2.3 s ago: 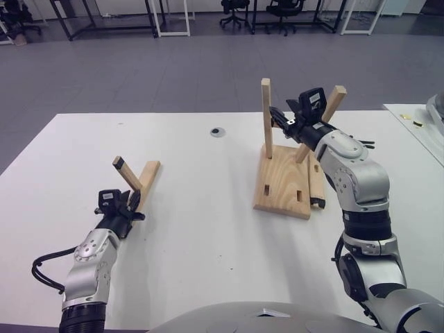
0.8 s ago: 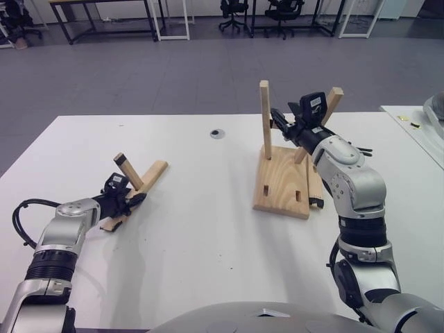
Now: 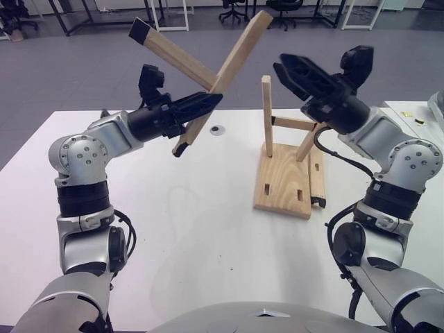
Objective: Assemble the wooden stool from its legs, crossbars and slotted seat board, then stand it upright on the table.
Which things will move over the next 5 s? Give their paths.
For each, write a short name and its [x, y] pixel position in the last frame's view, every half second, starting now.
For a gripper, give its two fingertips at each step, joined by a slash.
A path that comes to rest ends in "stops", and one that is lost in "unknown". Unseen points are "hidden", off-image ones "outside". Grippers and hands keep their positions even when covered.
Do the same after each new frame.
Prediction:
wooden leg with attached crossbar: [211, 75] [234, 85] [240, 92] [248, 97] [276, 128] [298, 151] [302, 155] [301, 156] [303, 154] [307, 154] [308, 160]
left gripper: [212, 94]/[223, 96] [232, 105]/[246, 109] [237, 107]/[252, 113] [208, 146]/[220, 150] [184, 183]/[193, 187] [182, 191]/[192, 196] [183, 191]/[193, 197] [184, 192]/[195, 197] stops
right gripper: [273, 64]/[280, 56] [266, 63]/[282, 49] [261, 65]/[270, 55] [263, 70]/[264, 63] [284, 99]/[282, 105] [304, 125]/[303, 138] [308, 130]/[308, 144] [307, 131]/[307, 145] [311, 129]/[310, 143] [315, 131]/[315, 144] [317, 139]/[315, 153]

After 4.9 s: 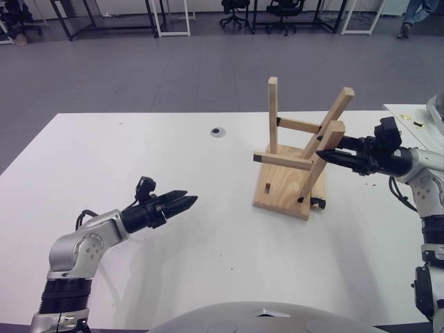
wooden leg with attached crossbar: [309, 160] [305, 163] [301, 166] [297, 169] [293, 170] stops
slotted wooden leg: [317, 177] [316, 177] [316, 176] [315, 176] [317, 176] [319, 176] [327, 170] [335, 164] [329, 136] [302, 74] [275, 12]
left gripper: [187, 191]/[198, 197] [188, 192]/[199, 197] [189, 192]/[200, 196] [190, 193]/[201, 195] [189, 191]/[200, 193] [188, 190]/[199, 191] [187, 194]/[199, 195] [187, 198]/[200, 199] [188, 169]/[203, 170] [191, 92]/[210, 93] [194, 15]/[217, 15]
right gripper: [317, 138]/[316, 152] [315, 143]/[312, 157] [312, 147]/[308, 161] [309, 156]/[303, 169] [301, 178]/[294, 189] [293, 200]/[285, 210] [305, 191]/[306, 198] [316, 181]/[327, 186] [317, 153]/[332, 155] [302, 97]/[311, 95] [286, 41]/[291, 36]

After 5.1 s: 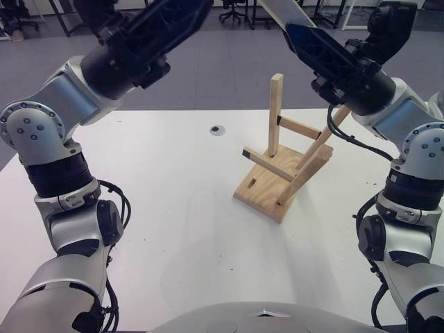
wooden leg with attached crossbar: [292, 171] [292, 171] [292, 171] [292, 171] [292, 171] [296, 169] [300, 167] [305, 165] [311, 162] [316, 158] [316, 158]
slotted wooden leg: [269, 0] [266, 11] [252, 22] [245, 24] [191, 14] [178, 19] [178, 29] [181, 44] [198, 84] [214, 123] [229, 134]
wooden seat board with two legs and crossbar: [285, 160] [285, 160] [285, 160] [285, 160] [285, 160] [286, 159] [287, 157] [288, 155] [289, 152] stops
left gripper: [194, 0]/[219, 0] [153, 0]/[192, 0] [155, 0]/[186, 0] [159, 0]/[181, 0] [113, 0]/[133, 0] [103, 0]/[123, 0] [105, 0]/[125, 0] [117, 9]/[135, 10] [166, 52]/[176, 59] [214, 96]/[218, 109] [228, 111]/[231, 126]
right gripper: [283, 30]/[287, 24] [280, 44]/[290, 43] [273, 61]/[282, 59] [272, 66]/[277, 61] [274, 58]/[276, 81] [289, 80]/[290, 111] [307, 111]/[308, 143] [321, 134]/[321, 166] [318, 125]/[316, 156] [315, 116]/[311, 146] [315, 109]/[312, 139]

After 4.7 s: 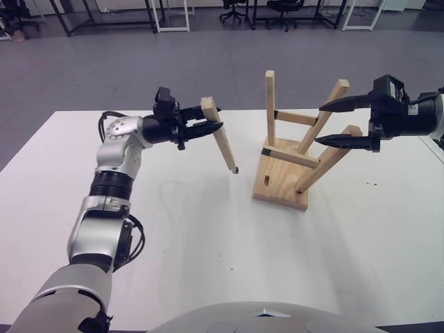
wooden leg with attached crossbar: [317, 158] [315, 158] [313, 158] [313, 158] [313, 158] [313, 158] [316, 159] [321, 162] [331, 167] [339, 170] [343, 172]
slotted wooden leg: [219, 134] [233, 138] [241, 152] [247, 153] [247, 153] [248, 153] [251, 151] [253, 151] [259, 156] [267, 157] [275, 157]
wooden seat board with two legs and crossbar: [291, 150] [291, 150] [290, 150] [290, 150] [290, 150] [290, 150] [290, 150] [291, 151] [300, 155] [306, 158] [309, 159]
left gripper: [221, 110]/[223, 123] [234, 115]/[235, 131] [246, 131]/[246, 148] [251, 131]/[251, 149] [251, 132]/[250, 150] [251, 133]/[249, 150] [254, 130]/[252, 146] [255, 128]/[254, 143] [261, 135]/[259, 150] [268, 137]/[266, 151] [280, 136]/[277, 151]
right gripper: [319, 108]/[314, 139] [311, 109]/[309, 139] [302, 108]/[300, 139] [304, 108]/[302, 139] [301, 109]/[299, 141] [299, 110]/[297, 142] [298, 113]/[295, 145] [296, 117]/[293, 148] [296, 115]/[292, 146] [298, 116]/[291, 146] [300, 114]/[291, 144]

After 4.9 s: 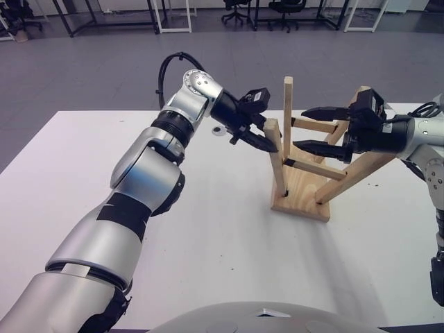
wooden leg with attached crossbar: [343, 172] [343, 172] [343, 171] [344, 170] [344, 169] [341, 167] [327, 160] [322, 160] [318, 160] [310, 159] [301, 159]
slotted wooden leg: [276, 157] [271, 157] [263, 151] [255, 146] [245, 141] [233, 139] [225, 135] [206, 128] [187, 120] [215, 141] [218, 147]
wooden seat board with two legs and crossbar: [309, 159] [309, 159] [311, 159] [313, 158] [315, 158] [310, 157] [290, 153] [287, 154] [283, 154] [276, 153] [269, 153]
left gripper: [282, 136]/[278, 151] [272, 135]/[270, 152] [264, 131]/[262, 146] [256, 126]/[255, 141] [246, 122]/[245, 137] [232, 120]/[228, 138] [222, 117]/[219, 135] [200, 114]/[202, 124] [178, 111]/[185, 113] [209, 125]/[214, 137] [219, 129]/[220, 144]
right gripper: [301, 114]/[292, 143] [298, 117]/[287, 146] [336, 117]/[335, 135] [374, 117]/[382, 123] [393, 128]/[408, 124] [338, 172]/[352, 164] [306, 161]/[319, 154] [304, 168]/[316, 159] [302, 175]/[313, 164] [296, 174]/[307, 163] [290, 173]/[300, 162]

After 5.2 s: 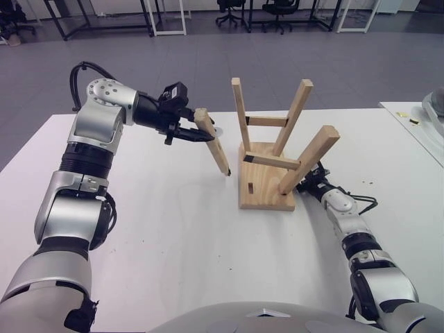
wooden leg with attached crossbar: [299, 160] [300, 159] [301, 159] [301, 158] [296, 156] [297, 158] [298, 158] [299, 158] [297, 157] [293, 157] [290, 157]
slotted wooden leg: [212, 142] [222, 147] [231, 152] [238, 156] [237, 154] [238, 156] [239, 157] [240, 157] [238, 157] [234, 157] [230, 157]
wooden seat board with two legs and crossbar: [267, 153] [268, 153] [269, 152] [269, 152] [262, 151] [263, 152] [264, 153] [264, 153] [262, 152] [259, 152] [256, 152]
left gripper: [214, 123]/[215, 139] [224, 129]/[224, 144] [233, 134]/[233, 149] [240, 137]/[240, 152] [240, 133]/[241, 148] [242, 136]/[242, 150] [243, 140]/[243, 154] [244, 145]/[245, 159] [238, 136]/[241, 152] [221, 103]/[229, 125] [204, 71]/[217, 98]
right gripper: [288, 173]/[298, 162] [288, 173]/[299, 162] [289, 173]/[299, 162] [289, 174]/[299, 162] [286, 178]/[297, 164] [287, 179]/[298, 165] [287, 179]/[298, 166] [287, 179]/[298, 166] [279, 168]/[292, 151] [260, 140]/[277, 115] [241, 112]/[261, 79]

